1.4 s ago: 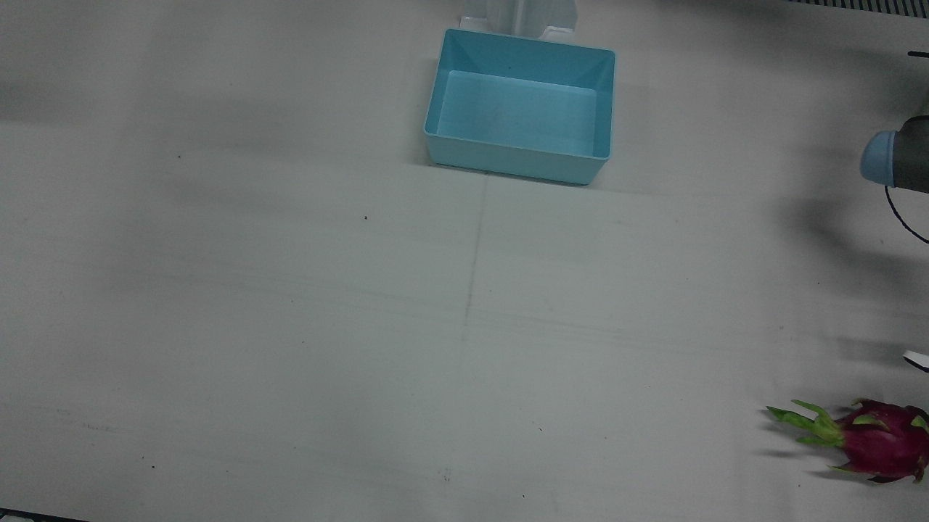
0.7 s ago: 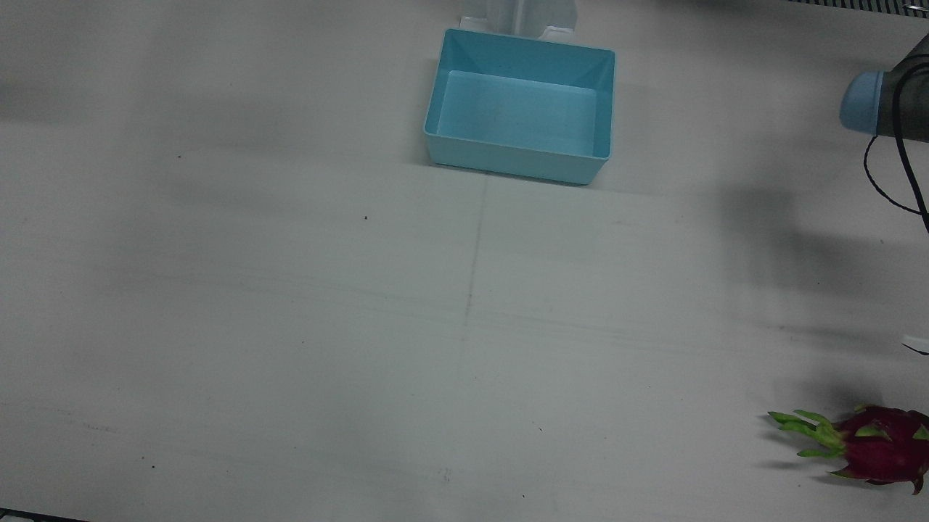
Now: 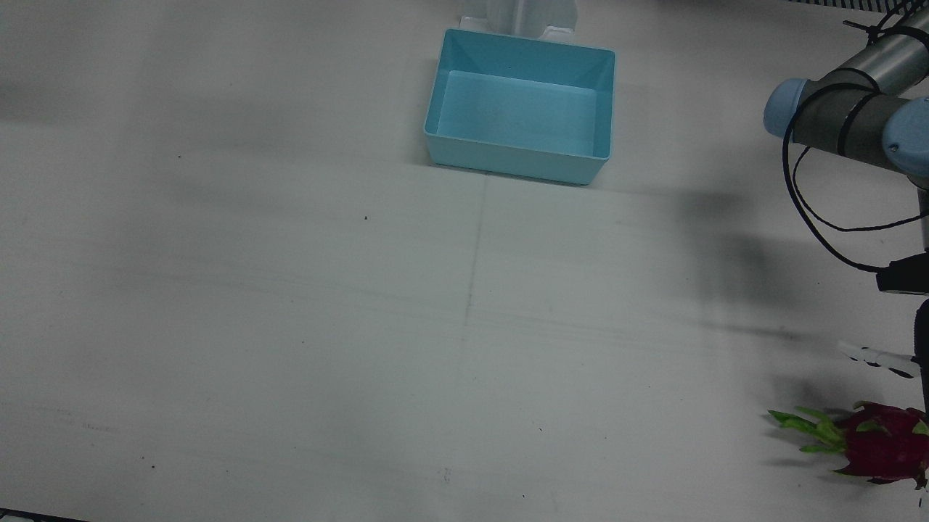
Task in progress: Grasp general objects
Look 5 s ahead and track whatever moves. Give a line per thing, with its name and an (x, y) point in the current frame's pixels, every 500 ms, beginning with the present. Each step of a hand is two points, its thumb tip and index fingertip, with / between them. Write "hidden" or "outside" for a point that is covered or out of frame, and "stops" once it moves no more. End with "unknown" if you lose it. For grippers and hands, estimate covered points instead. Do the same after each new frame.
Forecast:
white five-fingered robot hand: (842, 348)/(880, 506) (832, 357)/(876, 511) (822, 365)/(873, 516) (811, 374)/(869, 520) (811, 372)/(859, 500) (815, 372)/(866, 499) (821, 373)/(884, 512) (821, 373)/(889, 518) (815, 372)/(883, 518) (809, 370)/(877, 518) (810, 374)/(875, 508)

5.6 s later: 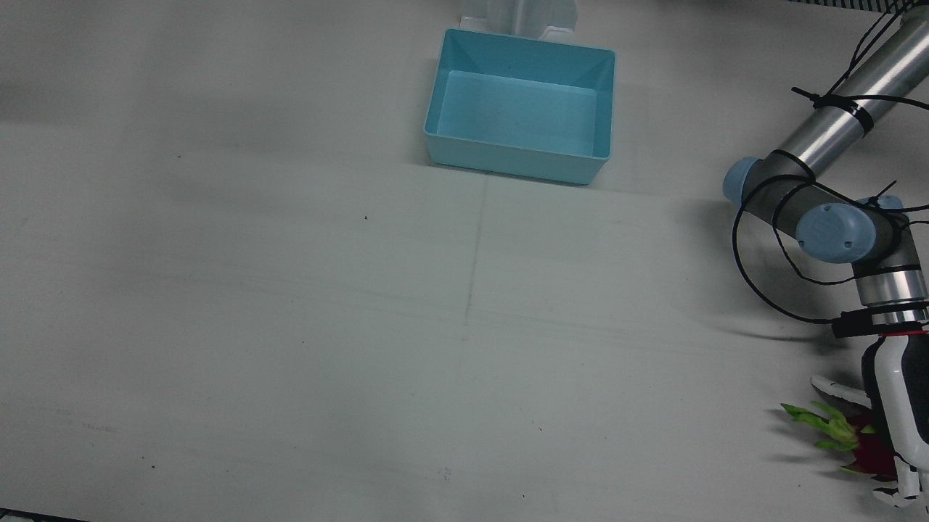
red dragon fruit with green leaves: (878, 442) (878, 438) (877, 433) (877, 429) (878, 426) (880, 422) (861, 408) (841, 393) (760, 346) (675, 258) (591, 165)
white five-fingered robot hand: (814, 381)/(875, 493) (815, 382)/(872, 482) (815, 382)/(868, 470) (814, 383)/(869, 462) (811, 384)/(875, 457) (807, 384)/(881, 453) (792, 361)/(861, 441) (775, 335)/(840, 428) (720, 270)/(761, 367) (649, 193)/(663, 270) (576, 116)/(564, 170)

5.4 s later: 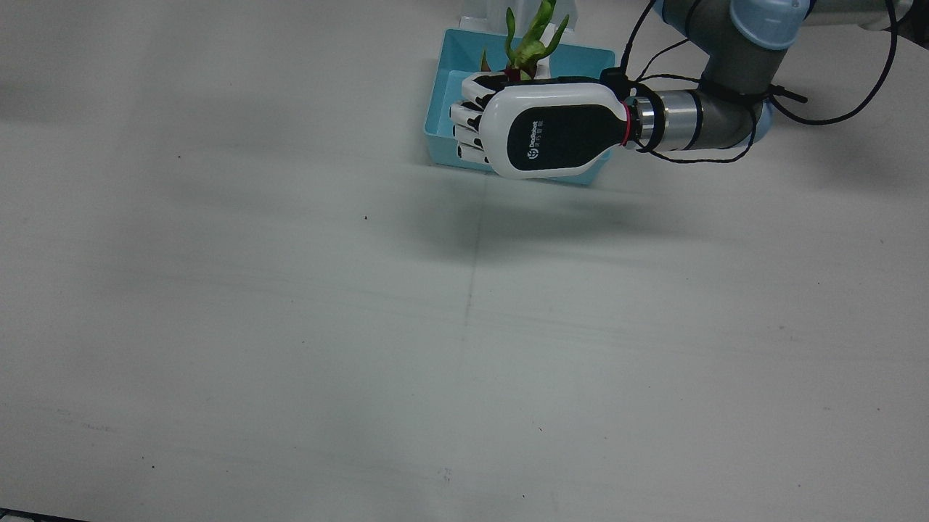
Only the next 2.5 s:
red dragon fruit with green leaves: (517, 84) (495, 44) (496, 49) (500, 63) (504, 76) (505, 85)
white five-fingered robot hand: (512, 48)/(478, 83) (489, 13)/(455, 34) (492, 6)/(443, 23) (500, 4)/(433, 20) (508, 2)/(423, 17) (521, 16)/(426, 49)

